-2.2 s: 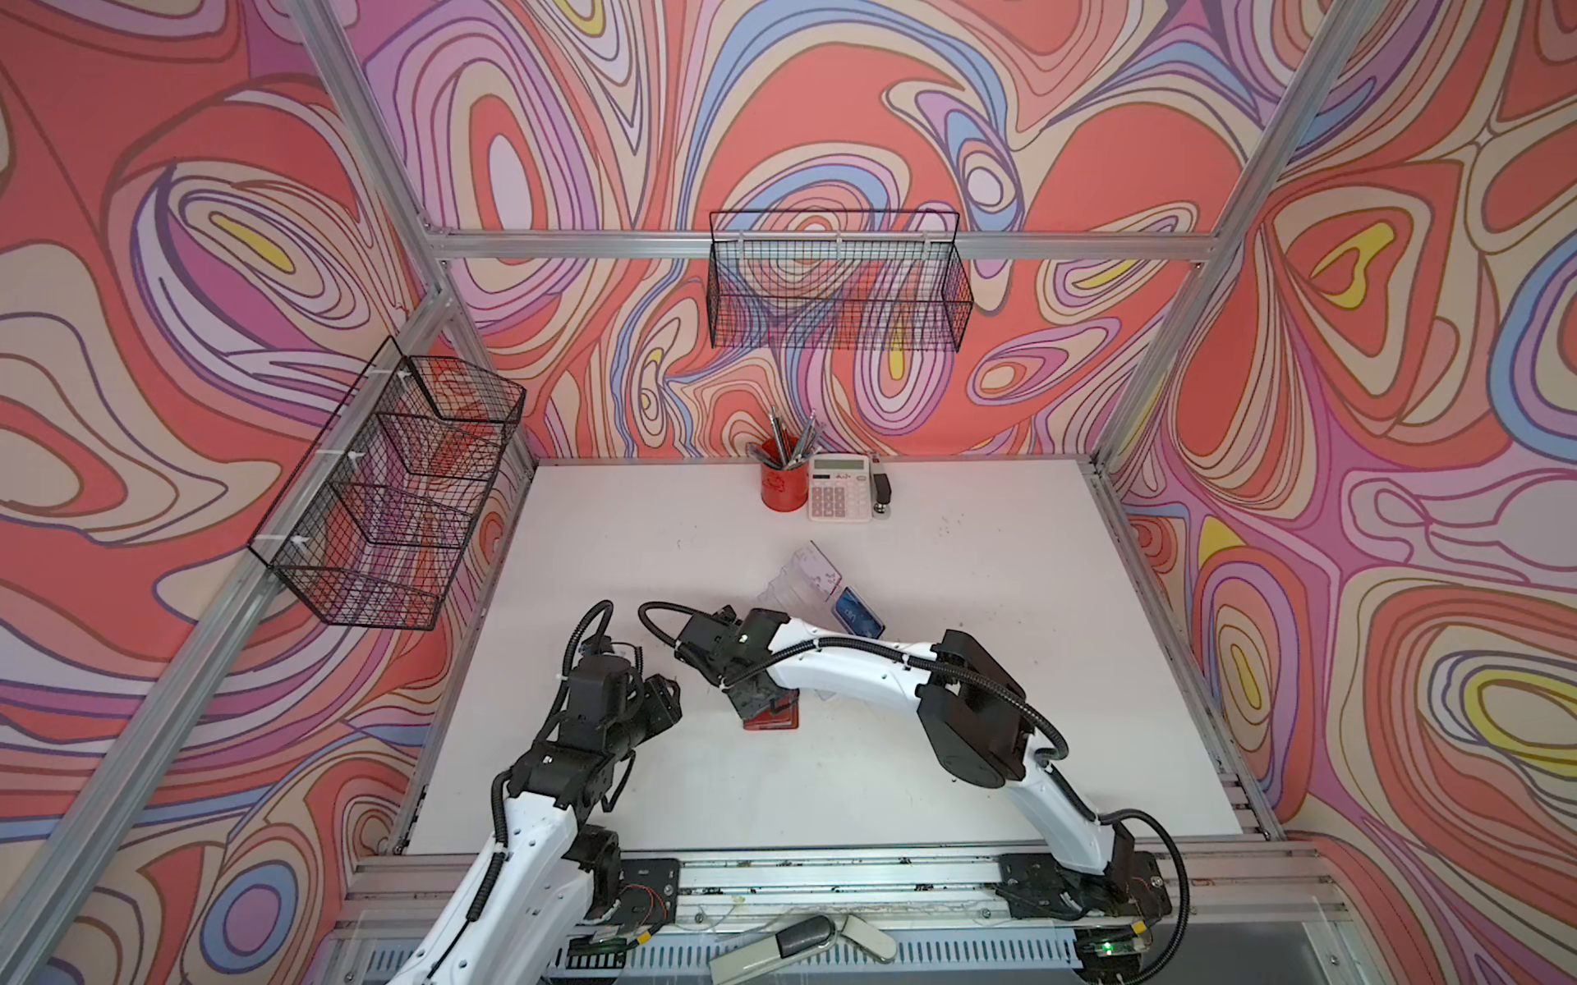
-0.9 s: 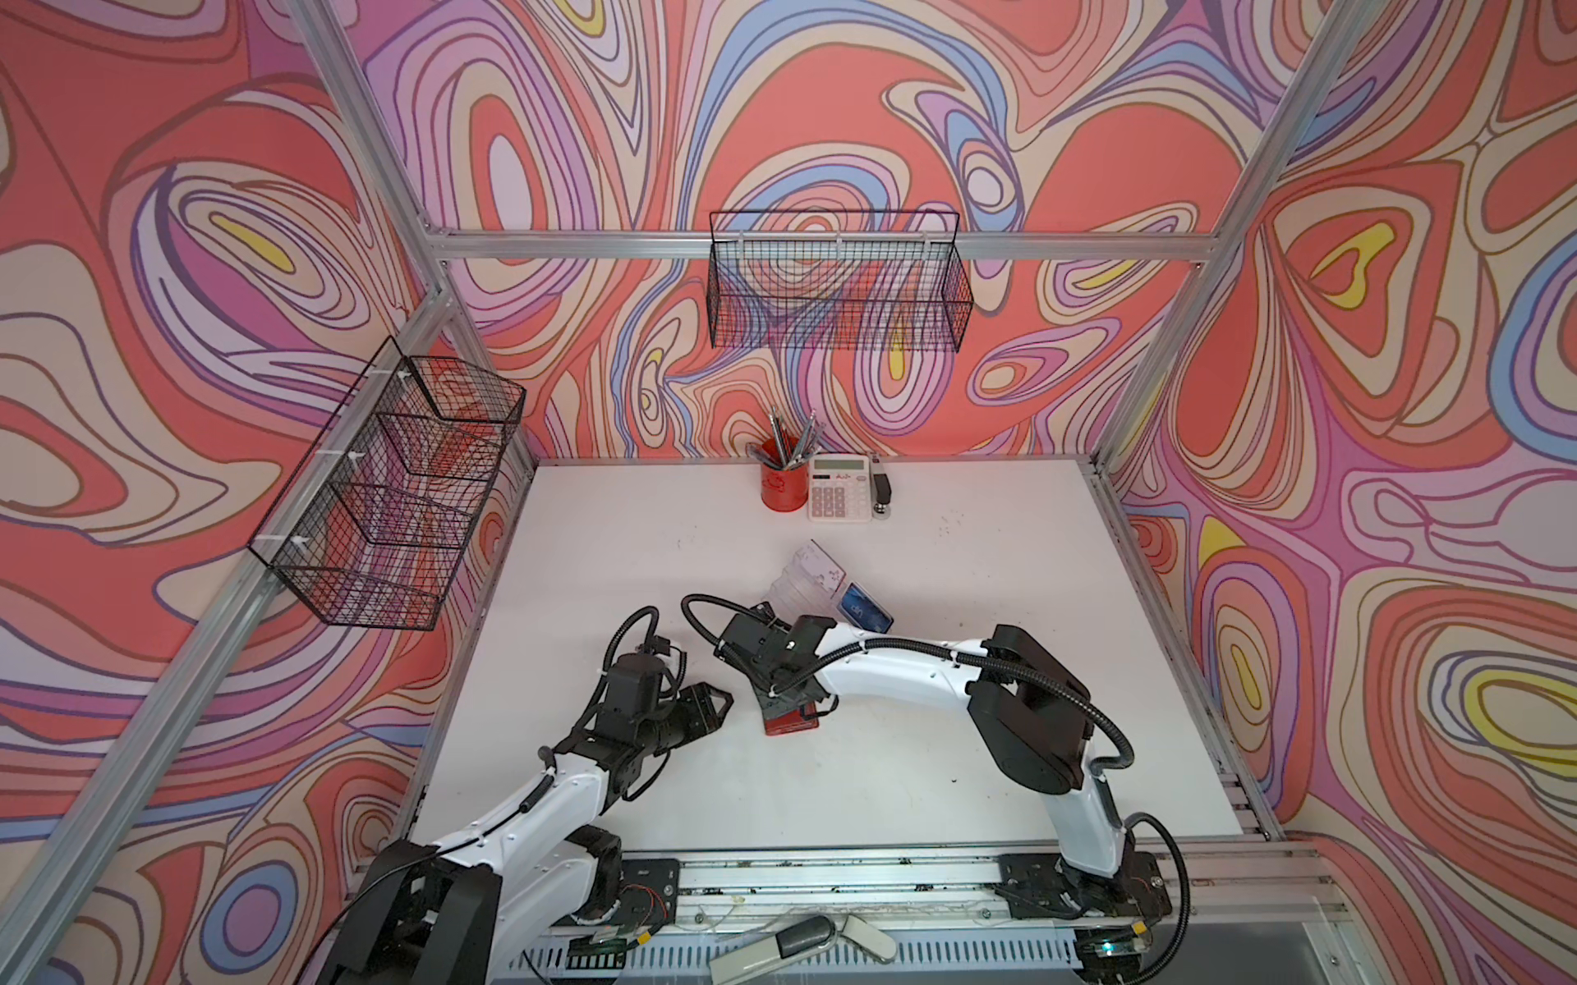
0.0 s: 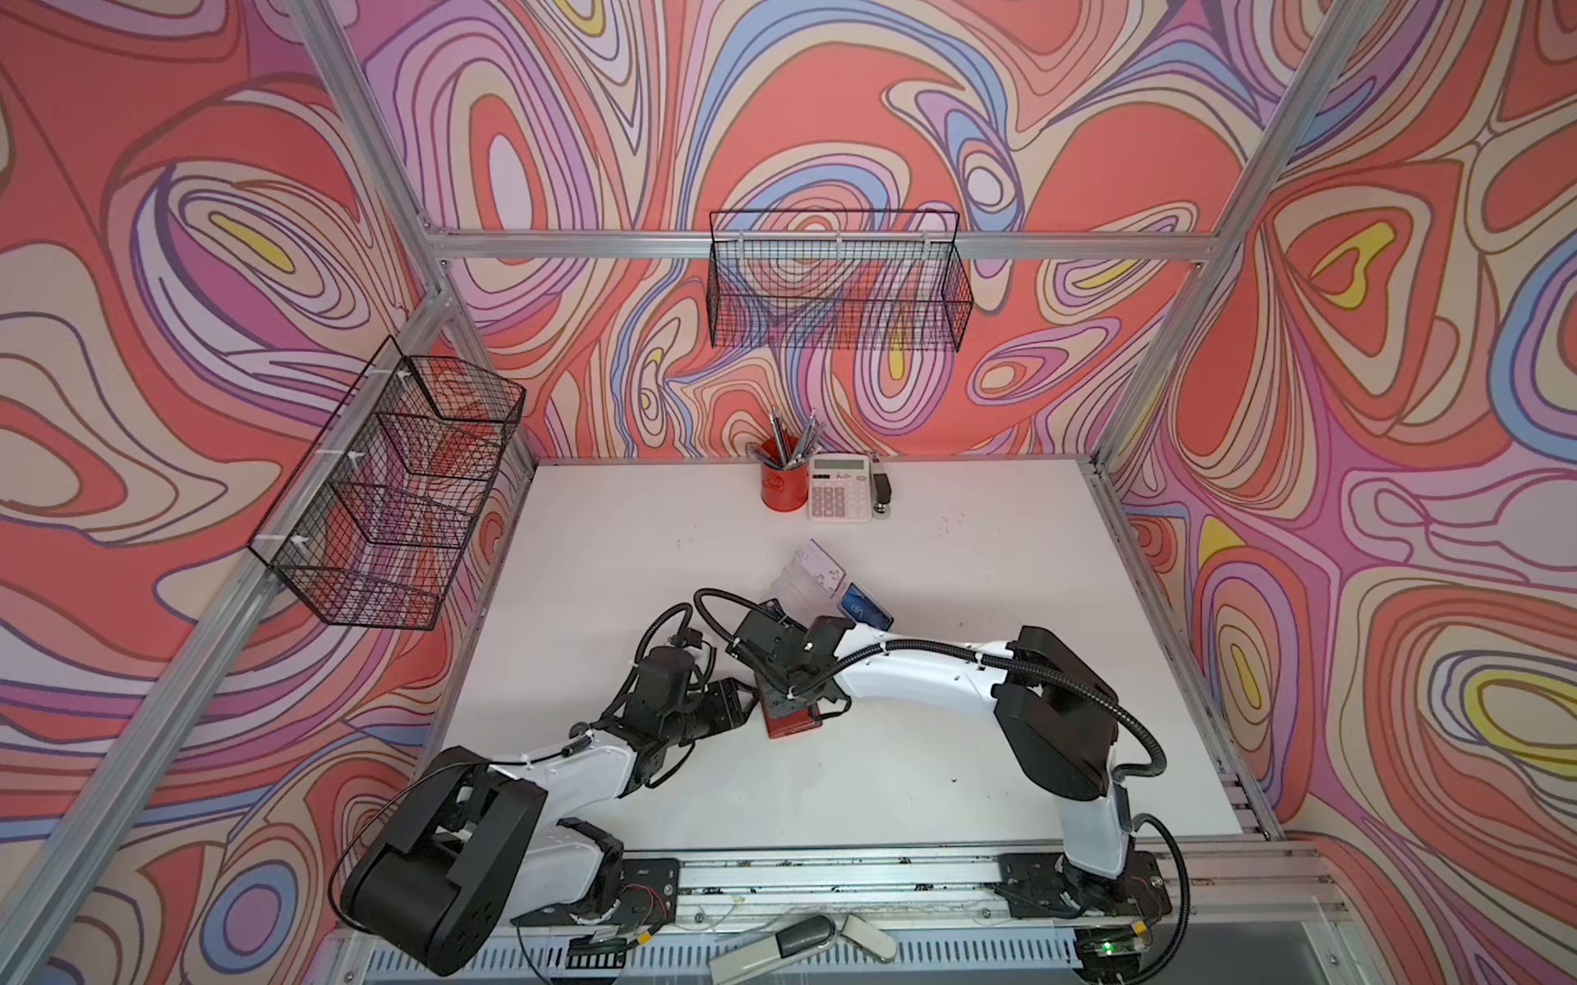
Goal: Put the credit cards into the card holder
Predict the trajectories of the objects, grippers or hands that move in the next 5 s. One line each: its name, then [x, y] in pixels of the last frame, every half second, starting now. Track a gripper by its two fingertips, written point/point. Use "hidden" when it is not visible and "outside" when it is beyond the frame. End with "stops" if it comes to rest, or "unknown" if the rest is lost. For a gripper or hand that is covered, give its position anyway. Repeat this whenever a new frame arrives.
left gripper: [756, 692]/[749, 717] [760, 690]/[756, 713] [763, 691]/[760, 712] [764, 692]/[761, 712] [764, 692]/[761, 712] [764, 692]/[761, 712] [764, 692]/[761, 712] [760, 692]/[755, 714] [744, 692]/[739, 714] [724, 692]/[719, 714] [700, 680]/[697, 704]
right gripper: [781, 712]/[808, 702] [776, 713]/[803, 704] [774, 716]/[801, 706] [774, 717]/[801, 707] [774, 719]/[801, 709] [770, 717]/[797, 707] [771, 717]/[794, 707] [773, 715]/[789, 699] [768, 721]/[787, 711] [761, 729]/[786, 729] [759, 726]/[786, 726]

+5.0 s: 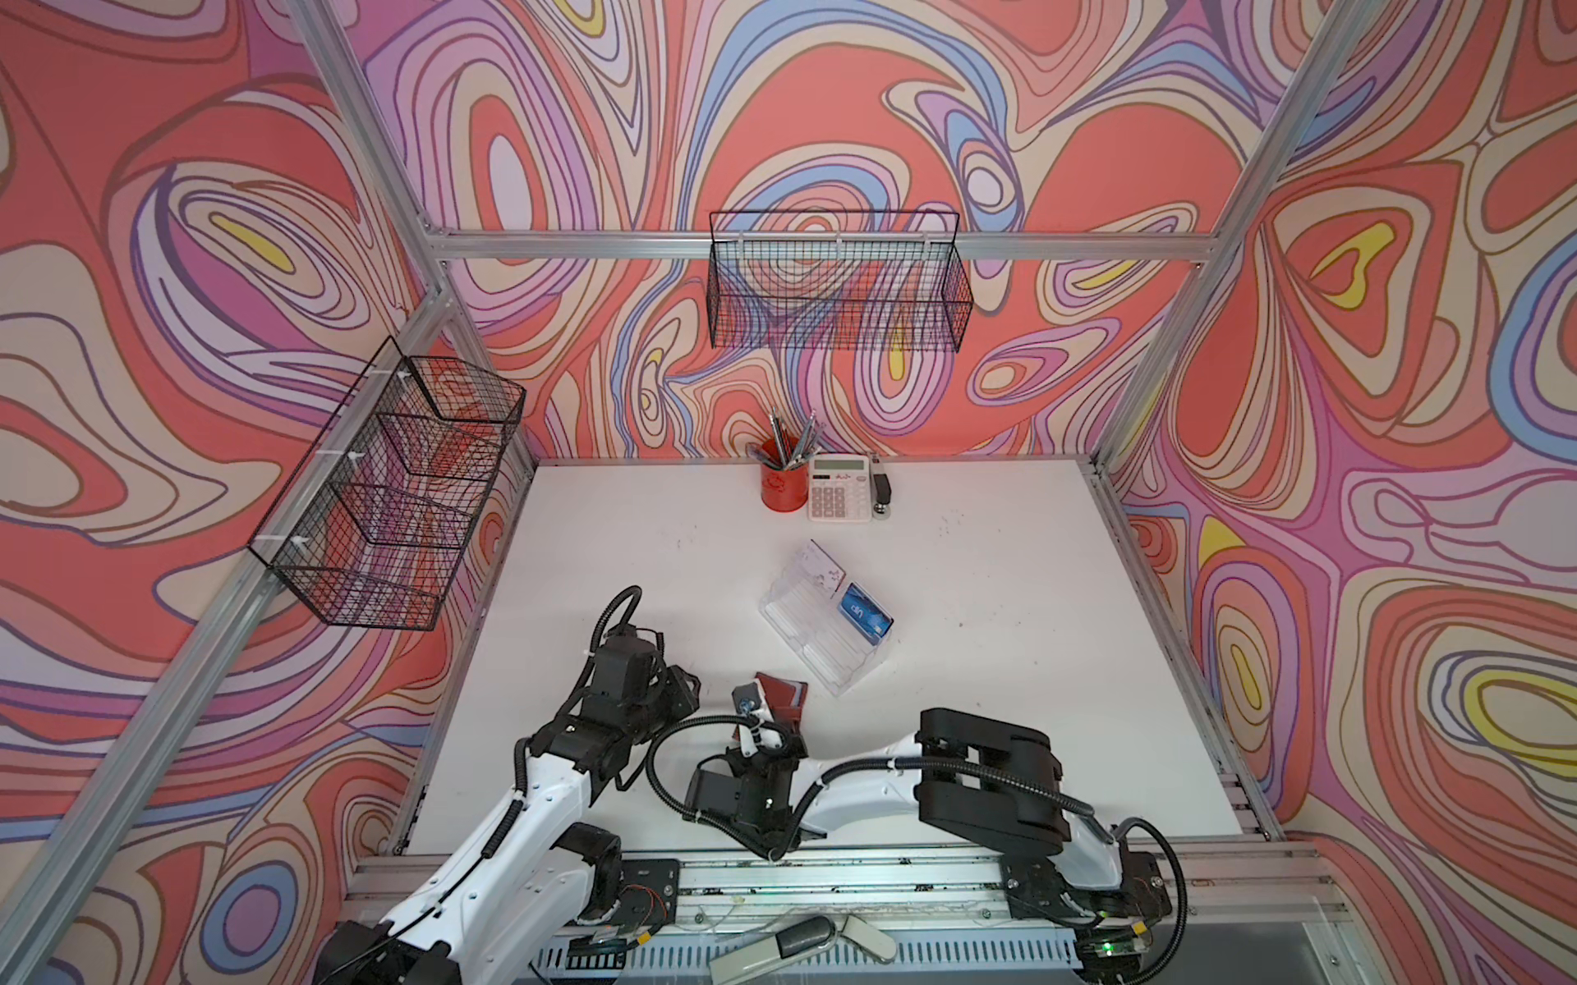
left gripper: [700, 680]/[697, 704] [687, 672]/[687, 699] [700, 672]/[695, 699] [745, 707]/[738, 728] [771, 724]/[764, 746] stops
right gripper: [759, 726]/[786, 726] [739, 724]/[764, 712] [786, 724]/[796, 704] [790, 734]/[800, 712] [823, 734]/[828, 712] [798, 729]/[808, 709] [784, 731]/[793, 712] stops

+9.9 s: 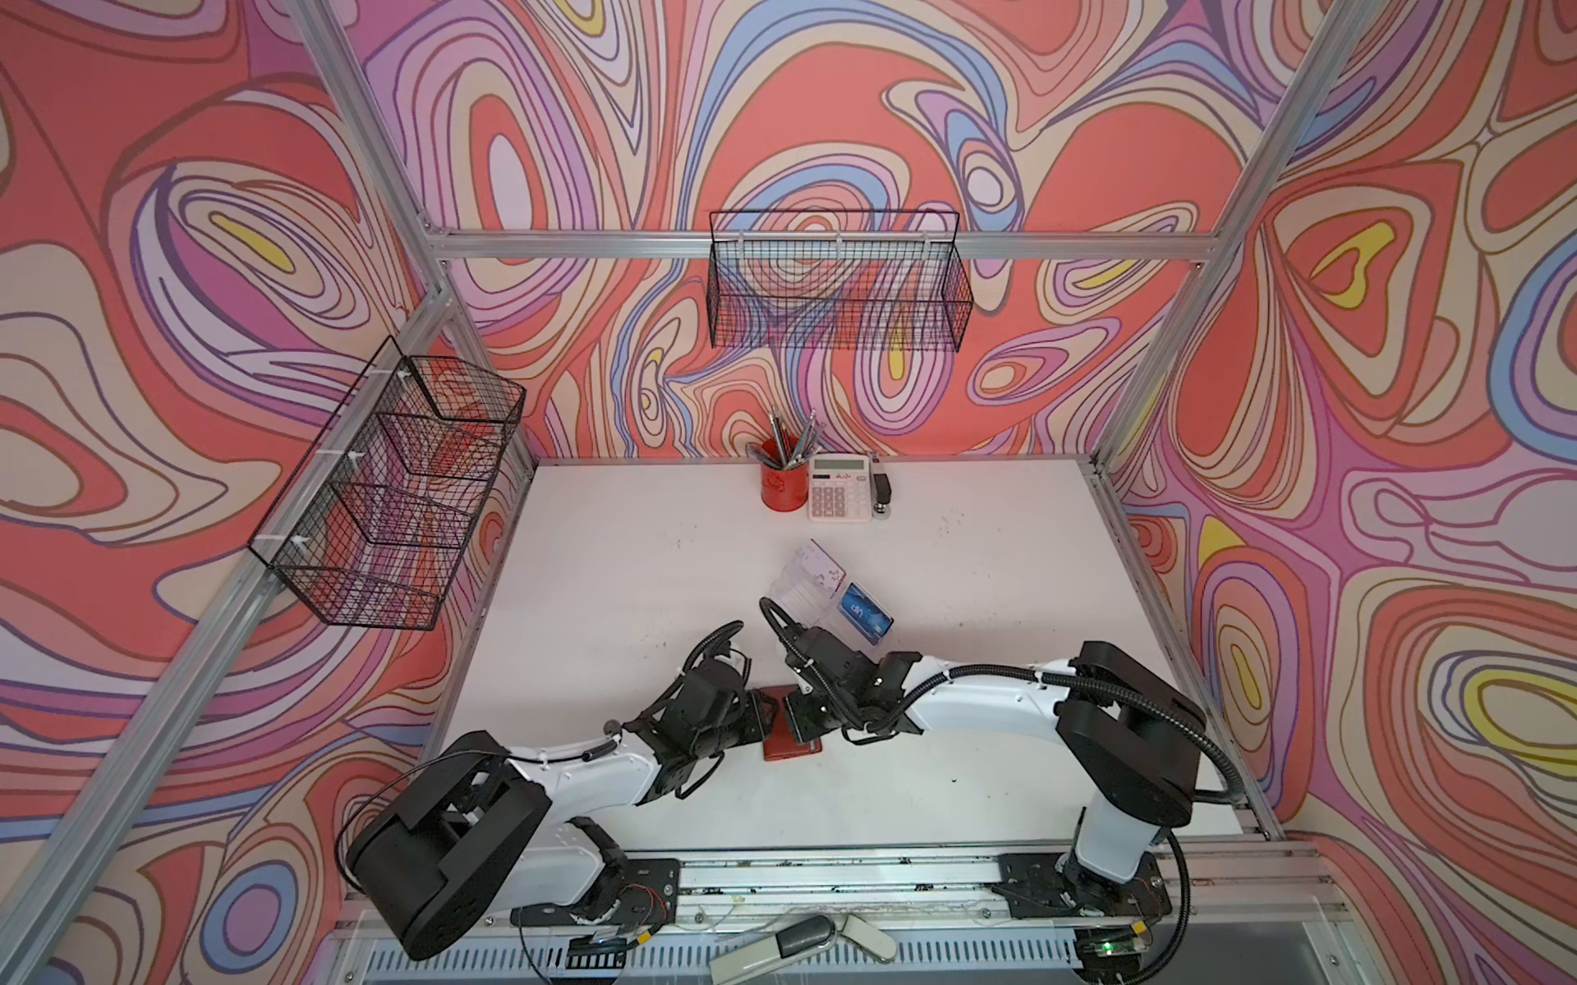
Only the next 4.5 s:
left gripper: [774, 709]/[769, 731] [774, 709]/[769, 731] [774, 709]/[769, 731] [772, 709]/[767, 731] [766, 710]/[762, 732] [731, 672]/[721, 689] [627, 616]/[694, 630] [579, 622]/[691, 625] [582, 614]/[684, 617] [589, 606]/[680, 611]
right gripper: [801, 741]/[791, 709] [801, 741]/[791, 709] [803, 743]/[793, 709] [799, 741]/[791, 709] [794, 737]/[787, 708] [838, 647]/[862, 632] [955, 578]/[1040, 593] [1010, 602]/[1091, 628] [1013, 584]/[1092, 607] [1008, 566]/[1087, 586]

